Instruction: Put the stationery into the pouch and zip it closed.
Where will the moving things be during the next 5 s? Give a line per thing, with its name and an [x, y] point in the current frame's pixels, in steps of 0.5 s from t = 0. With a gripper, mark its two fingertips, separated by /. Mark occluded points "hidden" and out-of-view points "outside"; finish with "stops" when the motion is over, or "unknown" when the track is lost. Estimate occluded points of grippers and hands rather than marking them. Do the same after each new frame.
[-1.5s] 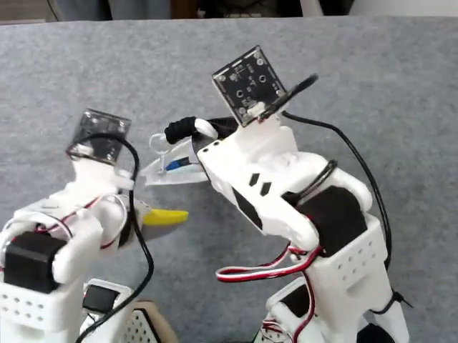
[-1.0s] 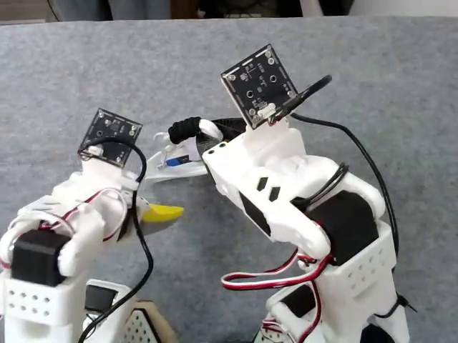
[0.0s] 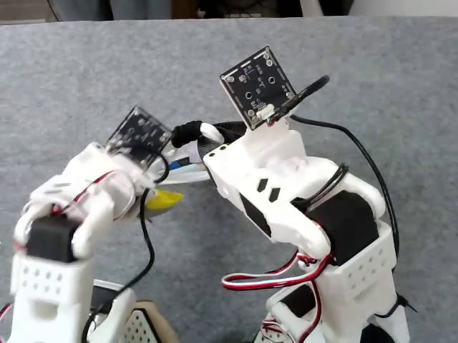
translucent white zipper pouch: [200, 159] [193, 150] [186, 141] [183, 137] [184, 138] [184, 139] [183, 138] [178, 136] stops
left gripper: [182, 195]/[152, 176] [178, 184]/[157, 170] [174, 173]/[162, 164] [185, 174]/[160, 162] [203, 178]/[151, 161] [200, 163]/[150, 152] [197, 153]/[152, 147] [172, 145]/[157, 143] [167, 144]/[158, 142] [166, 141]/[158, 140] [165, 139]/[157, 138]

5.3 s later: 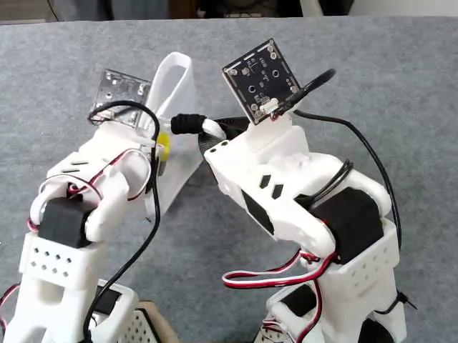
translucent white zipper pouch: [170, 137] [168, 139] [169, 142] [164, 157] [159, 173] [157, 176] [159, 175] [165, 176] [166, 180] [159, 179] [175, 174]
left gripper: [162, 133]/[153, 132] [161, 131]/[153, 131] [166, 139]/[159, 136] [166, 149]/[159, 146] [166, 159]/[159, 156] [167, 162]/[159, 158] [167, 160]/[160, 156] [165, 158]/[157, 155] [163, 160]/[154, 156] [158, 157]/[148, 154] [196, 142]/[157, 132]
right gripper: [205, 136]/[212, 129] [210, 134]/[216, 126] [215, 129]/[222, 121] [229, 115]/[236, 109] [243, 102]/[250, 96] [252, 96]/[259, 91] [255, 98]/[262, 92] [275, 97]/[283, 92] [300, 95]/[320, 93] [315, 101]/[339, 100] [321, 110]/[348, 110]

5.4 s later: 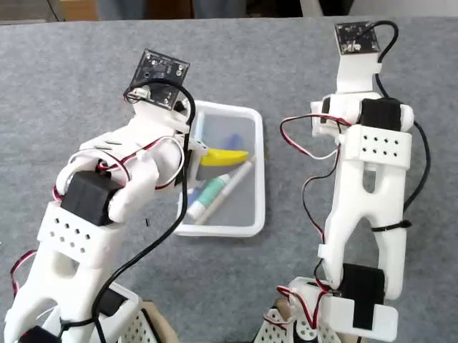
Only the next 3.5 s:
left gripper: [248, 154]/[175, 130] [181, 126]/[139, 123] [142, 142]/[119, 141] [114, 171]/[105, 170] [110, 196]/[102, 195] [110, 207]/[103, 206] [112, 210]/[105, 209] [112, 210]/[105, 209]
right gripper: [319, 114]/[346, 114] [318, 128]/[344, 128] [319, 151]/[346, 151] [318, 188]/[345, 188] [317, 212]/[341, 215] [311, 229]/[331, 230] [311, 235]/[330, 236] [311, 235]/[330, 236]

